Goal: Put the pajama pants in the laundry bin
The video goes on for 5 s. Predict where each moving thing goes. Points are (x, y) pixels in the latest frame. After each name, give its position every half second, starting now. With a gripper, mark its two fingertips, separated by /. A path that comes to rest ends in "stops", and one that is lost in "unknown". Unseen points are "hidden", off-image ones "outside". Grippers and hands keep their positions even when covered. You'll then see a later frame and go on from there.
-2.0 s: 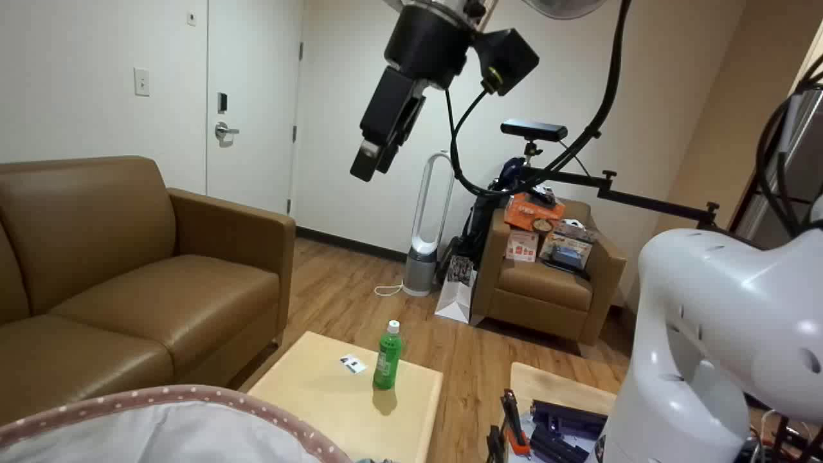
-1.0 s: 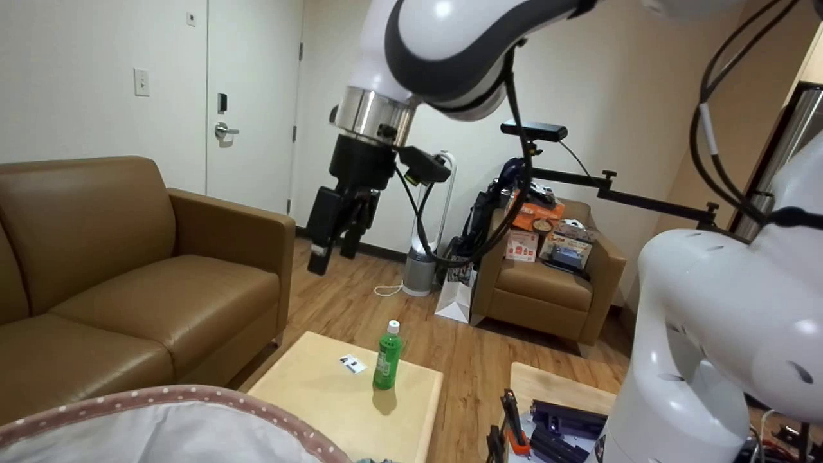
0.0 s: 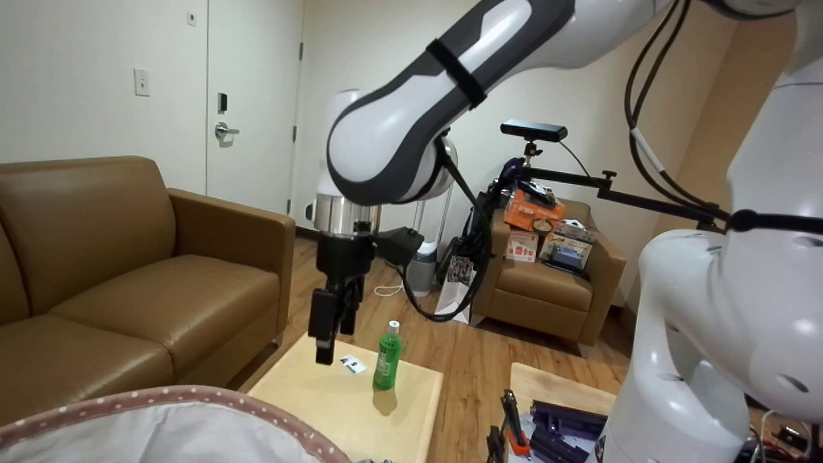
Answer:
plaid pajama pants: (370, 460) (370, 460) (370, 460) (370, 460) (370, 460) (370, 460) (370, 460) (370, 460) (368, 460) (335, 458) (306, 447)
gripper: (348, 334)/(326, 361) (345, 391)/(324, 428) (330, 447)/outside (317, 452)/outside outside outside outside outside outside (315, 450)/(314, 454) (303, 429)/(302, 433)

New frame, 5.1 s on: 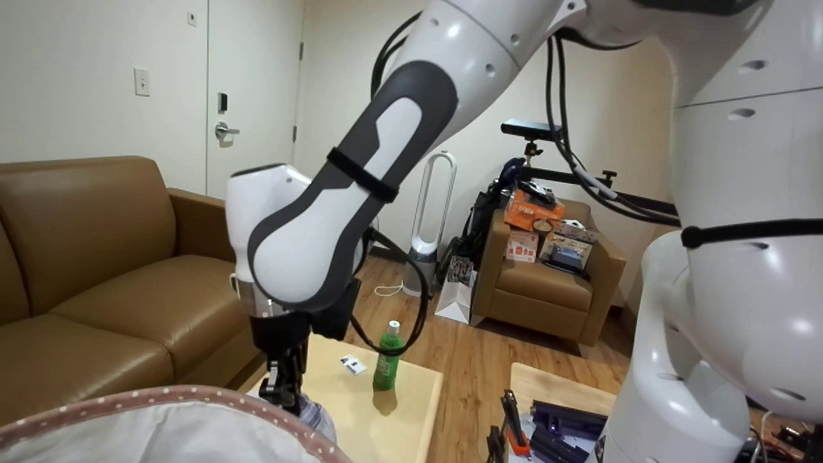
plaid pajama pants: (298, 444) (281, 411) (274, 388) (210, 315) (216, 300) (132, 282) (95, 300) (57, 330) (48, 359) (133, 399) (212, 455)
gripper: (296, 408)/(295, 412) (306, 342)/(304, 346) (297, 323)/(295, 327) (256, 233)/(252, 238) (269, 214)/(266, 218) (168, 141)/(161, 147) outside outside outside (146, 362)/(142, 370) outside

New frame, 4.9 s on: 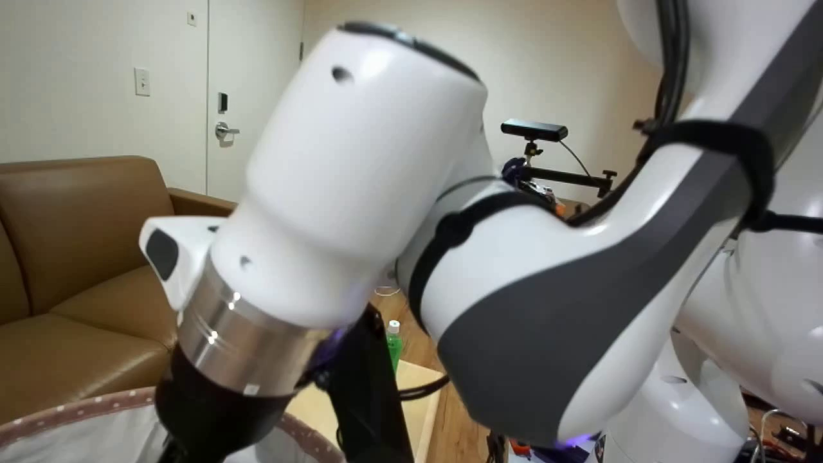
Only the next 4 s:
gripper: outside outside outside outside outside (108, 399)/outside (207, 292)/(119, 367) (273, 295)/(216, 343) (285, 293)/(234, 339)

